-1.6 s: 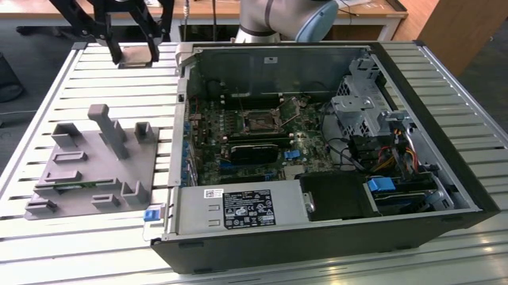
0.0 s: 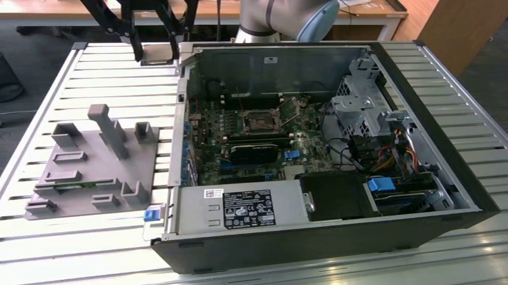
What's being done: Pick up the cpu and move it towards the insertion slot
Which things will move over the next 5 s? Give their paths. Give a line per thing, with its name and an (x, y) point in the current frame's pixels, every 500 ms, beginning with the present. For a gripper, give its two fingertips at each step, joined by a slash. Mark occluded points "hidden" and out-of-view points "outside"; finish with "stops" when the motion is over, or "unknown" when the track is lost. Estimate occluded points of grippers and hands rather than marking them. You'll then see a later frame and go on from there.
silver cpu chip: (157, 55) (162, 54) (168, 54) (173, 54) (178, 54) (182, 54) (186, 54) (190, 54) (194, 54) (198, 54) (201, 54)
gripper: (174, 54)/(142, 55) (179, 54)/(147, 55) (184, 54)/(153, 55) (188, 54)/(157, 55) (194, 54)/(163, 55) (198, 54)/(167, 55) (202, 54)/(171, 55) (206, 54)/(176, 55) (210, 55)/(179, 55) (214, 55)/(183, 55) (217, 54)/(187, 55)

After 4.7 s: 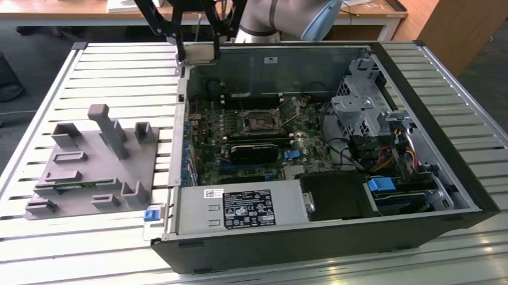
silver cpu chip: (199, 54) (203, 53) (206, 53) (210, 53) (213, 52) (216, 51) (219, 51) (223, 50) (227, 50) (232, 50) (237, 49)
gripper: (215, 55)/(185, 55) (219, 54)/(189, 55) (222, 54)/(192, 55) (225, 54)/(196, 54) (228, 53)/(199, 54) (232, 52)/(203, 53) (234, 51)/(206, 52) (236, 50)/(208, 51) (240, 50)/(212, 50) (245, 50)/(218, 50) (252, 49)/(225, 50)

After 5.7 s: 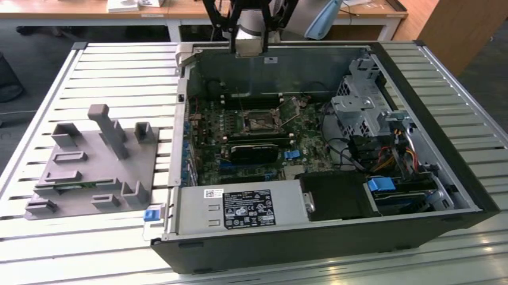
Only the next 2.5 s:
silver cpu chip: (248, 48) (252, 48) (257, 47) (262, 46) (265, 44) (268, 43)
gripper: (261, 48)/(234, 49) (266, 48)/(239, 49) (270, 47)/(244, 48) (274, 46)/(249, 47) (277, 45)/(252, 46) (280, 43)/(254, 44)

